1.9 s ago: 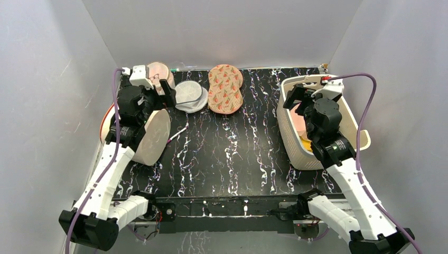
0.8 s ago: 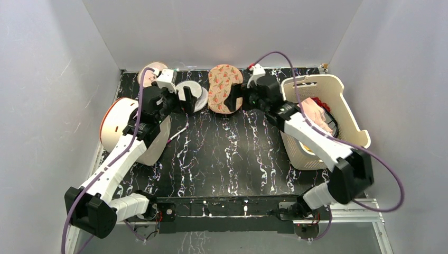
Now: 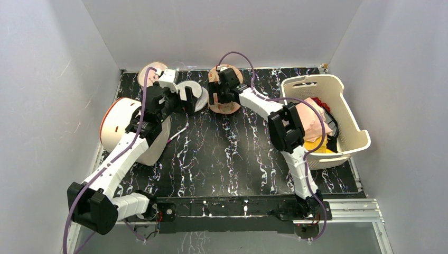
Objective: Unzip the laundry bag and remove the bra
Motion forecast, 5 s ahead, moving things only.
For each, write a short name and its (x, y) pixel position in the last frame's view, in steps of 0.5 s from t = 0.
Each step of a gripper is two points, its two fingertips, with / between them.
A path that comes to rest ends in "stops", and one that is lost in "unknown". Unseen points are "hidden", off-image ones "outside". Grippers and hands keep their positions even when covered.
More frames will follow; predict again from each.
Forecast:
peach floral laundry bag: (225, 89) (237, 106) (247, 123) (247, 123) (247, 123) (246, 122) (242, 122) (239, 123) (236, 122) (232, 123) (219, 125)
robot's left gripper: (176, 94)/(196, 98) (180, 96)/(199, 100) (195, 101)/(209, 107) (224, 136)/(230, 152) (229, 137)/(229, 153) (237, 133)/(237, 141) (231, 129)/(231, 129) (227, 128)/(227, 128) (224, 127)/(224, 127) (229, 134)/(229, 134) (228, 133)/(231, 142)
robot's right gripper: (211, 101)/(226, 99) (226, 124)/(241, 122) (239, 131)/(256, 127) (252, 124)/(270, 118) (258, 130)/(277, 124) (259, 128)/(278, 122) (252, 124)/(271, 120) (237, 125)/(252, 120) (235, 132)/(247, 126) (232, 124)/(243, 127) (237, 124)/(237, 124)

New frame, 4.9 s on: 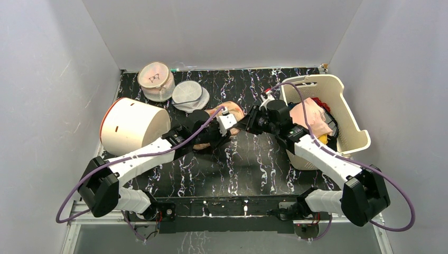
robot's left gripper: (229, 134)/(231, 139) (229, 136)/(229, 137) (227, 134)/(227, 134) (226, 133)/(226, 133) (225, 131)/(225, 131) (225, 131)/(225, 131) (226, 131)/(226, 131) (226, 131)/(226, 131) (226, 130)/(226, 130) (225, 127)/(229, 136) (230, 129)/(235, 139)
robot's right gripper: (235, 125)/(236, 125) (238, 123)/(239, 123) (240, 128)/(250, 122) (234, 141)/(238, 129) (229, 134)/(232, 127) (229, 129)/(231, 126) (228, 127)/(229, 125) (229, 125)/(229, 125) (244, 117)/(244, 117) (247, 122)/(247, 122) (236, 131)/(236, 131)

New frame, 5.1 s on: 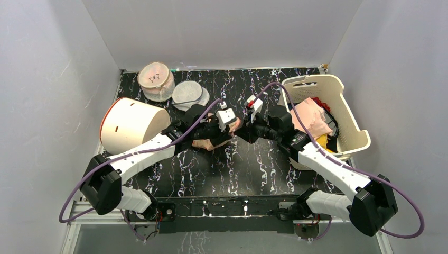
peach floral laundry bag: (217, 133) (221, 130) (228, 128) (222, 129) (218, 131) (221, 129) (224, 132) (226, 136) (228, 136) (225, 133) (222, 136)
robot's left gripper: (230, 134)/(231, 136) (229, 132)/(229, 133) (228, 129)/(231, 134) (229, 130)/(233, 139) (228, 131)/(229, 132) (227, 128)/(227, 128) (224, 126)/(228, 135) (226, 130)/(229, 139) (226, 133)/(226, 133) (215, 123)/(215, 123) (221, 136)/(221, 137)
robot's right gripper: (234, 132)/(234, 132) (244, 126)/(244, 126) (249, 126)/(249, 126) (230, 135)/(230, 135) (233, 132)/(233, 132) (244, 127)/(244, 127) (241, 129)/(241, 129) (230, 129)/(230, 129) (233, 127)/(233, 127) (252, 115)/(252, 115) (242, 122)/(242, 122)

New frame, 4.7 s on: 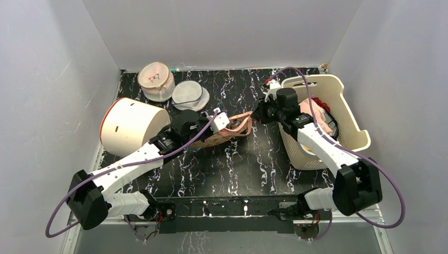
peach floral laundry bag: (222, 131) (223, 141) (221, 157) (221, 157) (224, 158) (225, 154) (218, 136) (213, 133) stops
robot's left gripper: (214, 123)/(214, 123) (223, 138)/(223, 142) (234, 141)/(236, 152) (237, 146)/(239, 152) (241, 151)/(241, 151) (244, 154)/(245, 159) (225, 136)/(230, 150) (231, 133)/(238, 151) (231, 136)/(237, 150) (234, 140)/(236, 145) (233, 147)/(233, 147)
robot's right gripper: (251, 115)/(251, 115) (243, 124)/(243, 124) (248, 140)/(248, 140) (248, 141)/(248, 141) (254, 134)/(254, 134) (253, 131)/(253, 131) (252, 128)/(252, 128) (242, 137)/(242, 137) (242, 144)/(242, 144) (243, 144)/(243, 144) (253, 142)/(253, 142)

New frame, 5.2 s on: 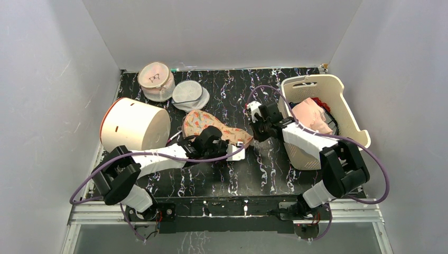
peach floral laundry bag: (216, 132) (216, 137) (212, 140) (215, 132) (222, 125) stops
robot's left gripper: (231, 154)/(231, 154) (230, 146)/(231, 166) (239, 147)/(241, 165) (236, 151)/(236, 153) (232, 150)/(232, 150) (231, 140)/(234, 161) (200, 105)/(220, 118) (136, 100)/(162, 96) (123, 103)/(146, 95) (126, 103)/(149, 96) (129, 103)/(151, 97)
robot's right gripper: (255, 136)/(255, 136) (253, 140)/(253, 140) (243, 149)/(243, 149) (244, 148)/(244, 148) (250, 143)/(250, 143) (249, 136)/(253, 135) (239, 133)/(251, 128) (212, 145)/(219, 139) (208, 151)/(212, 146) (208, 150)/(212, 144) (212, 147)/(213, 145)

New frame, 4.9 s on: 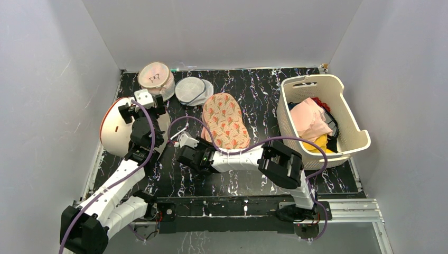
peach floral laundry bag: (225, 123) (225, 123) (225, 124) (223, 129) (231, 127) (236, 128) (239, 130) (238, 130) (237, 131) stops
robot's left gripper: (128, 103)/(150, 96) (129, 102)/(151, 96) (129, 102)/(151, 96) (129, 103)/(152, 96) (130, 103)/(152, 97) (130, 102)/(153, 96) (131, 103)/(154, 97) (133, 101)/(156, 96) (136, 101)/(158, 96) stops
robot's right gripper: (209, 149)/(212, 145) (212, 148)/(214, 145) (210, 143)/(210, 143) (244, 136)/(244, 136) (269, 133)/(270, 133) (251, 125)/(263, 124) (216, 126)/(226, 125) (217, 125)/(223, 126) (214, 130)/(220, 130) (218, 132)/(218, 132) (232, 104)/(232, 104)

